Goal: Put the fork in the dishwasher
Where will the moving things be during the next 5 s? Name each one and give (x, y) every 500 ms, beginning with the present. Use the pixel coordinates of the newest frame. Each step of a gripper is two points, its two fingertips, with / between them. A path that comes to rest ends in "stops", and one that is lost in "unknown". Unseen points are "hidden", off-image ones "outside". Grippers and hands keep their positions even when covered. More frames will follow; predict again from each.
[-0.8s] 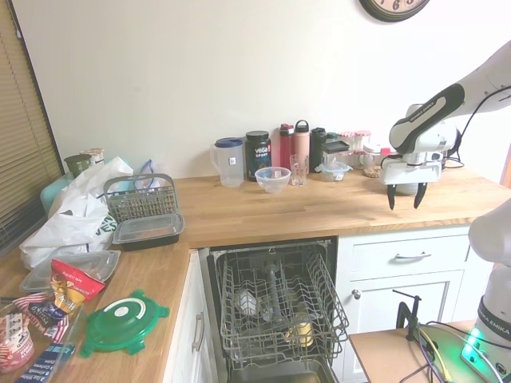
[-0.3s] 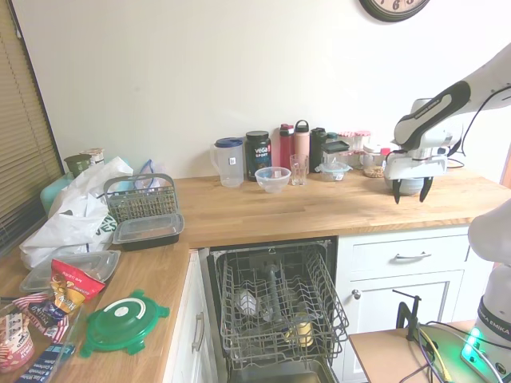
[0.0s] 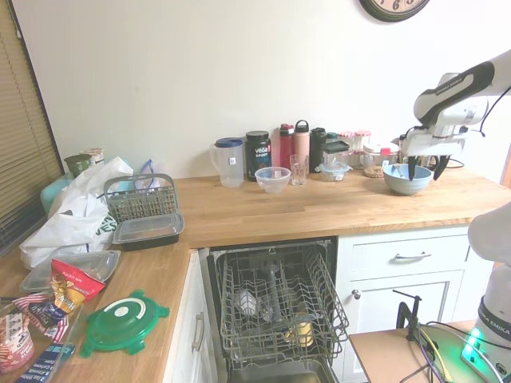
fork with white handle: (403, 176) (403, 176) (403, 176) (403, 176) (403, 176) (403, 176) (404, 177) (411, 169) (400, 161) (374, 165) (359, 203)
gripper: (431, 182)/(409, 183) (418, 164)/(399, 163) (410, 175)/(392, 174) (409, 188)/(392, 187) (408, 185)/(393, 184) (405, 184)/(397, 183) (402, 183)/(400, 183) (406, 174)/(406, 174) (407, 150)/(407, 150) (366, 167)/(366, 167) (334, 212)/(334, 212)

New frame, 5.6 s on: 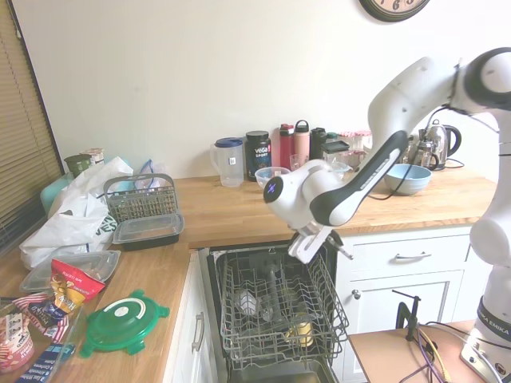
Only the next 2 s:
fork with white handle: (342, 250) (322, 263) (303, 277) (306, 280) (301, 302)
gripper: (334, 248)/(334, 248) (294, 268)/(294, 268) (299, 273)/(299, 273) (304, 277)/(304, 277) (301, 272)/(297, 278)

